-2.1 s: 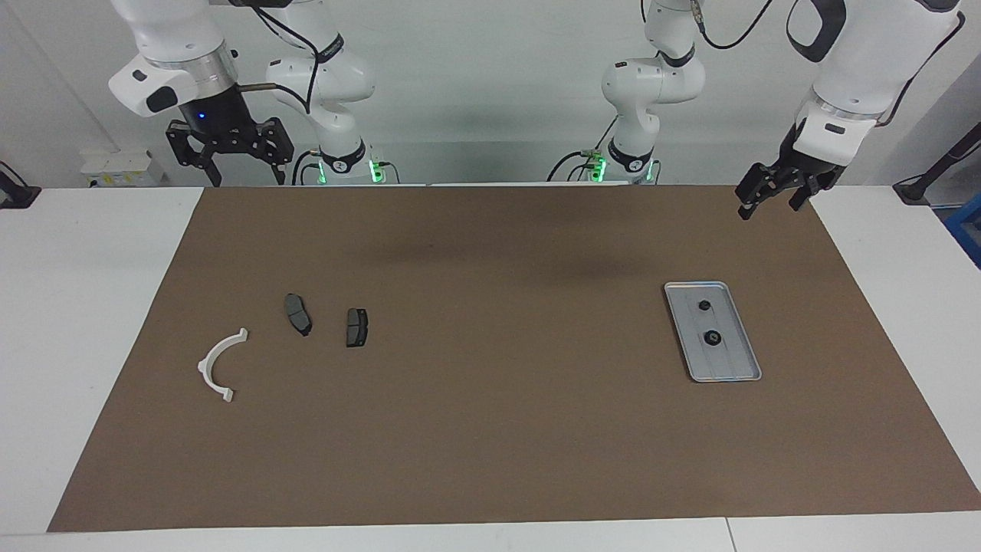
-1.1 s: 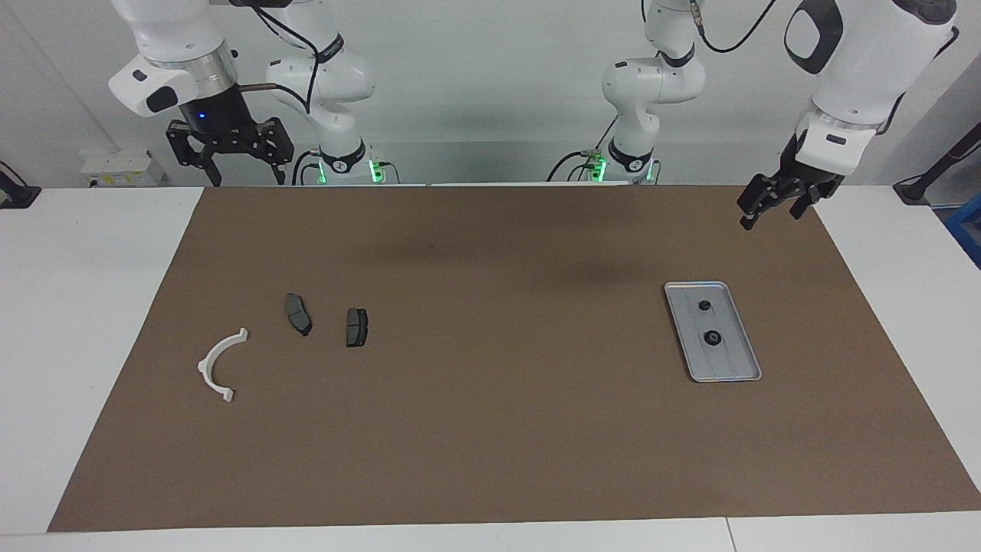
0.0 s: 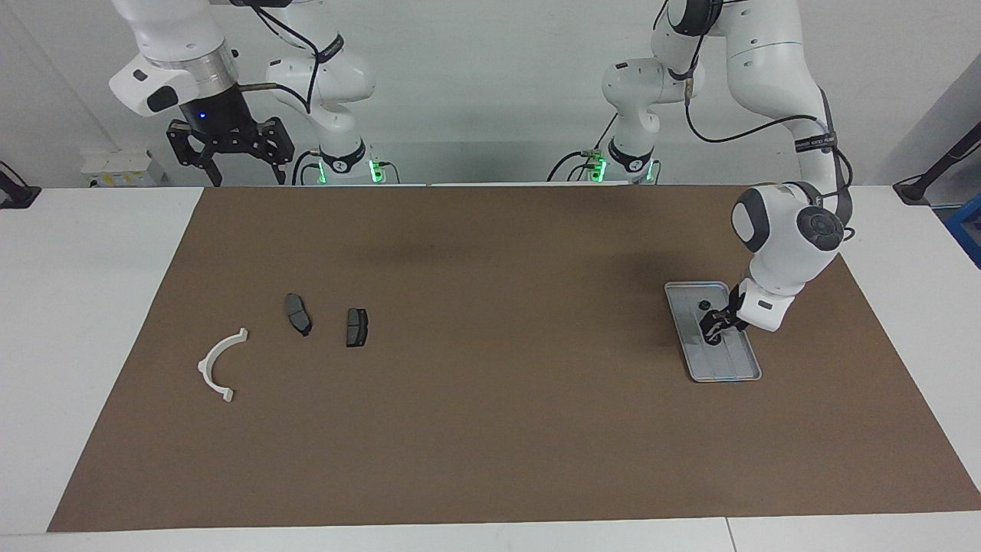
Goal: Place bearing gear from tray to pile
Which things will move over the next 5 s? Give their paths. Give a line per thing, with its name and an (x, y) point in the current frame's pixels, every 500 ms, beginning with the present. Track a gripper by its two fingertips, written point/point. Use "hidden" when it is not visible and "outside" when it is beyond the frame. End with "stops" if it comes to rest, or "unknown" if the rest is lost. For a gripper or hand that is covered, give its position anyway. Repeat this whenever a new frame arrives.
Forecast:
larger black bearing gear: (713, 337) (712, 337) (683, 336) (590, 336) (534, 337) stops
robot's left gripper: (709, 338)/(736, 330) (706, 339)/(723, 334) (667, 342)/(680, 336) (542, 339)/(554, 332) (528, 342)/(540, 335) (523, 340)/(542, 329) (574, 314)/(609, 301) (664, 303)/(699, 299) (686, 303)/(716, 301) (690, 307)/(717, 305) (697, 308)/(711, 307)
robot's right gripper: (220, 182)/(279, 180) (219, 180)/(278, 178) (219, 180)/(278, 178) (226, 195)/(284, 192) (284, 265)/(335, 267) (332, 308)/(378, 313) (349, 313)/(393, 320) (425, 311)/(466, 323) (484, 322)/(523, 338) (513, 325)/(552, 341) (515, 329)/(553, 344)

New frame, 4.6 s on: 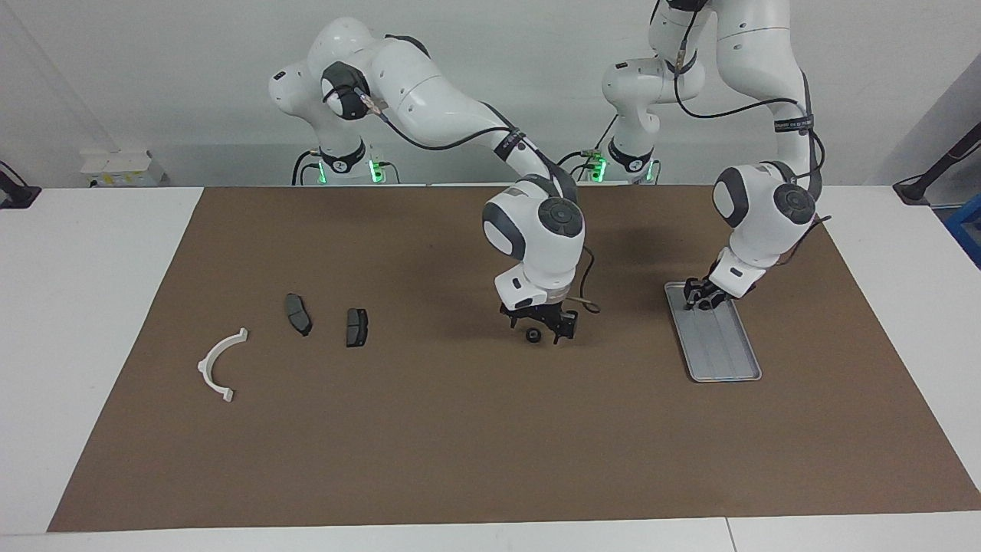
larger black bearing gear: (532, 334) (532, 334) (532, 334) (533, 336) (508, 335) (386, 334) (303, 366) (297, 391) (298, 401) stops
smaller black bearing gear: (704, 305) (704, 303) (704, 300) (691, 298) (672, 297) (612, 306) (541, 329) (529, 336) stops
robot's left gripper: (692, 307)/(715, 306) (701, 307)/(710, 307) (705, 298)/(715, 297) (682, 298)/(691, 296) (681, 298)/(690, 296) (598, 308)/(607, 304) (538, 341)/(546, 336) (528, 340)/(537, 335) (574, 341)/(607, 319) (733, 254)/(771, 239) (728, 236)/(768, 223)
robot's right gripper: (515, 327)/(554, 342) (514, 330)/(552, 345) (516, 332)/(549, 345) (525, 338)/(542, 345) (512, 341)/(526, 346) (356, 332)/(376, 332) (293, 378)/(312, 376) (286, 399)/(304, 397) (288, 407)/(306, 405) (287, 402)/(325, 397) (393, 336)/(440, 342)

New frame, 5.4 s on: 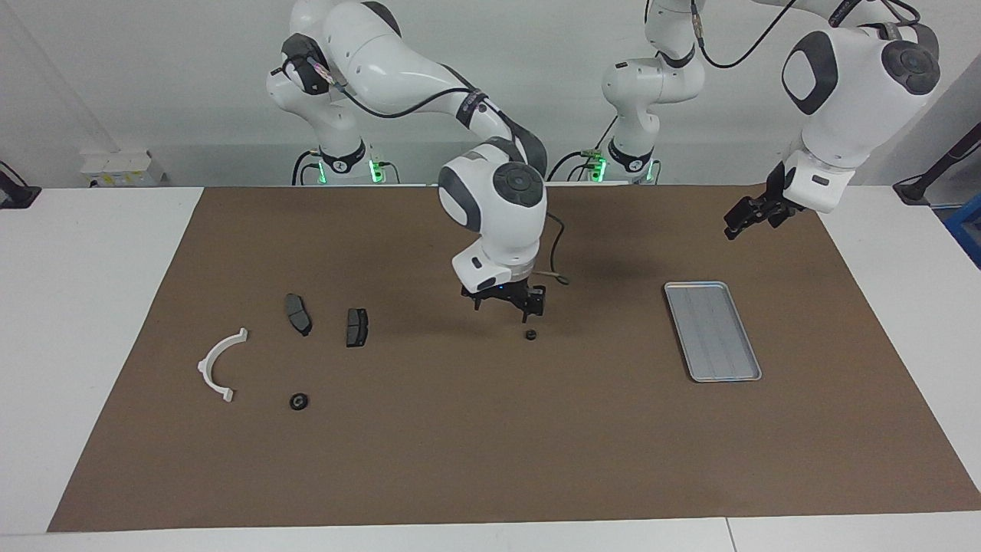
smaller black bearing gear: (530, 334) (530, 334) (530, 334) (531, 335) (533, 337) (511, 344) (445, 366) (379, 389) (345, 399) stops
robot's right gripper: (486, 308)/(528, 320) (508, 329)/(548, 340) (515, 332)/(551, 342) (520, 339)/(540, 345) (526, 341)/(535, 344) (513, 340)/(523, 343) (416, 357)/(428, 359) (346, 395)/(357, 395) (337, 405)/(348, 404) (320, 401)/(359, 401) (309, 396)/(358, 395)

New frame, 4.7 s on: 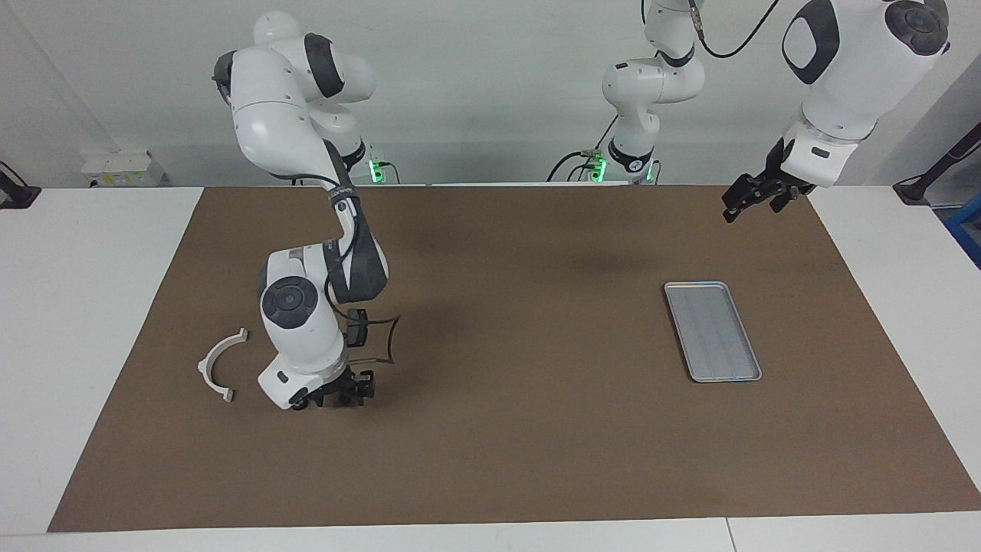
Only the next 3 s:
robot's right gripper: (312, 397)/(359, 397) (307, 396)/(356, 395) (280, 385)/(331, 385) (242, 319)/(297, 313) (228, 213)/(287, 208) (238, 189)/(294, 185) (231, 194)/(289, 191)

